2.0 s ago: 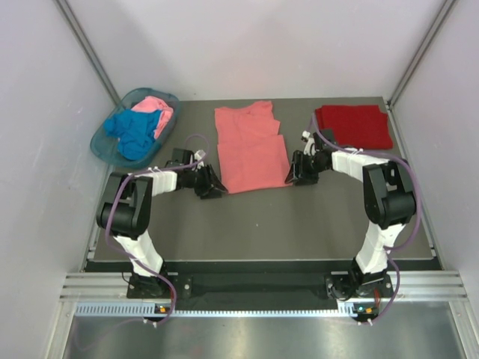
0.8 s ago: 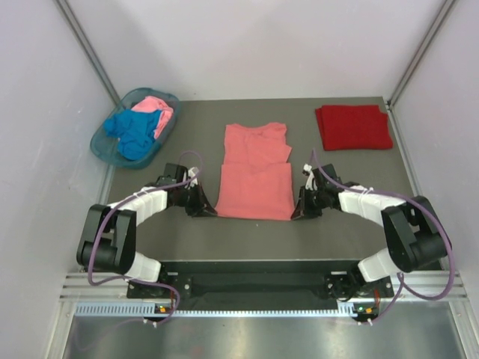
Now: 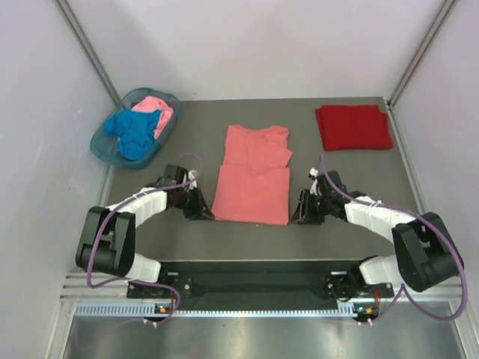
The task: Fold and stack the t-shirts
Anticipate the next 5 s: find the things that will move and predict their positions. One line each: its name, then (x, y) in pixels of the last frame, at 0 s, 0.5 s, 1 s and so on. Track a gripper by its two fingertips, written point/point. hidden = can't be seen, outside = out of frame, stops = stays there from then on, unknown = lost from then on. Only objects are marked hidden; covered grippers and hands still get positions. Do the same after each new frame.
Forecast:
salmon pink t-shirt: (254, 176) (255, 177) (256, 177) (257, 177) (257, 170) (257, 160) (256, 151) (255, 143) stops
robot's left gripper: (214, 218)/(214, 218) (214, 219)/(214, 219) (220, 222)/(220, 222) (221, 223)/(221, 223) (222, 195)/(222, 195) (223, 157)/(223, 157) (224, 126)/(224, 126) (228, 113)/(228, 113) (220, 113)/(223, 111) (229, 137)/(232, 136) (230, 151)/(232, 150)
robot's right gripper: (292, 220)/(298, 221) (283, 221)/(289, 222) (290, 224)/(290, 224) (296, 225)/(296, 225) (295, 207)/(295, 207) (298, 171)/(298, 171) (295, 133)/(295, 133) (290, 121)/(290, 121) (287, 117)/(299, 121) (272, 131)/(288, 135) (272, 155)/(277, 157)

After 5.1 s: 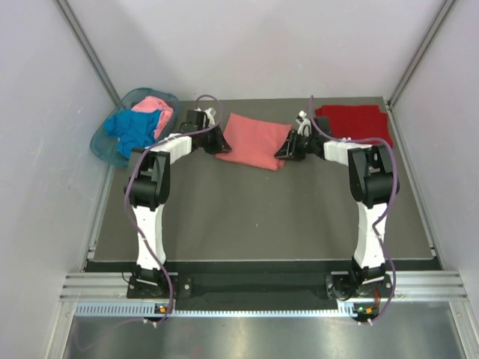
salmon pink t-shirt: (254, 141) (254, 141) (254, 142) (254, 143) (254, 146) (248, 153) stops
robot's left gripper: (228, 151)/(230, 150) (222, 152)/(225, 150) (217, 158)/(220, 156) (212, 157)/(218, 154) (222, 165)/(222, 165) (217, 185)/(221, 183) (220, 140)/(223, 138) (216, 148)/(219, 146) (205, 157)/(209, 154) (210, 178)/(215, 175) (212, 181)/(218, 178)
robot's right gripper: (275, 157)/(278, 158) (270, 148)/(270, 148) (267, 166)/(268, 166) (278, 158)/(283, 159) (290, 141)/(310, 143) (287, 161)/(303, 165) (273, 153)/(292, 154) (270, 159)/(285, 158) (274, 169)/(286, 168) (273, 170)/(284, 171) (276, 173)/(282, 173)

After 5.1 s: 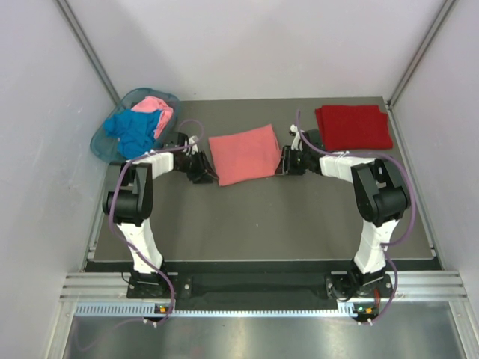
salmon pink t-shirt: (246, 156) (246, 156) (248, 157) (256, 164) (257, 166) (258, 166) (258, 166) (258, 166) (265, 163) (272, 160) (282, 157)
robot's left gripper: (213, 181)/(218, 178) (217, 182)/(222, 179) (220, 182)/(220, 182) (210, 194)/(210, 194) (218, 180)/(219, 179) (223, 186)/(224, 185) (222, 186)/(223, 185) (222, 185)/(223, 185) (222, 185)/(222, 185) (215, 183)/(218, 182) (209, 167)/(212, 166)
robot's right gripper: (276, 173)/(282, 173) (277, 170)/(289, 169) (279, 171)/(280, 171) (284, 189)/(287, 189) (285, 153)/(301, 154) (279, 148)/(293, 148) (274, 153)/(287, 155) (284, 158)/(285, 158) (284, 159)/(284, 159) (288, 156)/(288, 156) (308, 141)/(308, 141)

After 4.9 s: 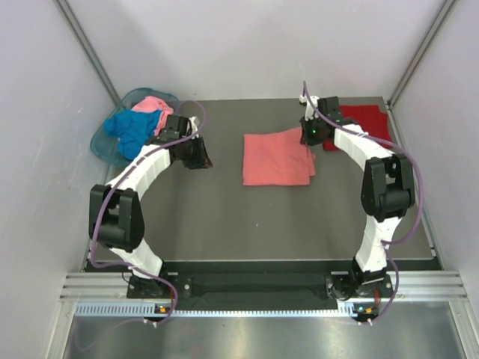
salmon pink t-shirt: (278, 158) (309, 145) (333, 133) (343, 127) (349, 121) (354, 122) stops
robot's right gripper: (303, 142)/(303, 142) (328, 126)/(328, 126) (347, 106)/(347, 106) (363, 103)/(363, 103) (368, 97)/(368, 97) (378, 101)/(378, 101) (378, 109)/(379, 109) (382, 118)/(390, 121) (385, 115)/(387, 115) (383, 118)/(389, 122) (347, 119)/(351, 121)

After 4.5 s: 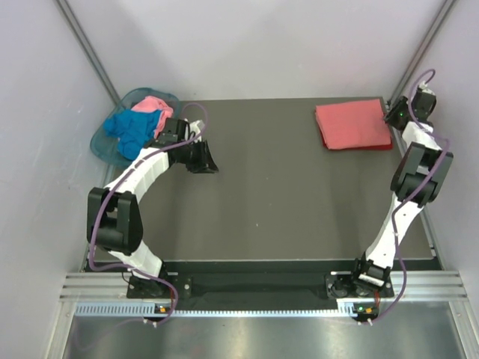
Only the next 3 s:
robot's left gripper: (215, 171)/(218, 170) (215, 170)/(218, 169) (214, 170)/(217, 169) (215, 164)/(218, 163) (203, 150)/(218, 151) (193, 150)/(212, 153) (193, 153)/(211, 156)
robot's right gripper: (384, 117)/(390, 121) (342, 123)/(345, 124) (329, 144)/(330, 145) (322, 144)/(326, 146) (316, 151)/(340, 151) (318, 159)/(340, 160) (320, 159)/(343, 160)

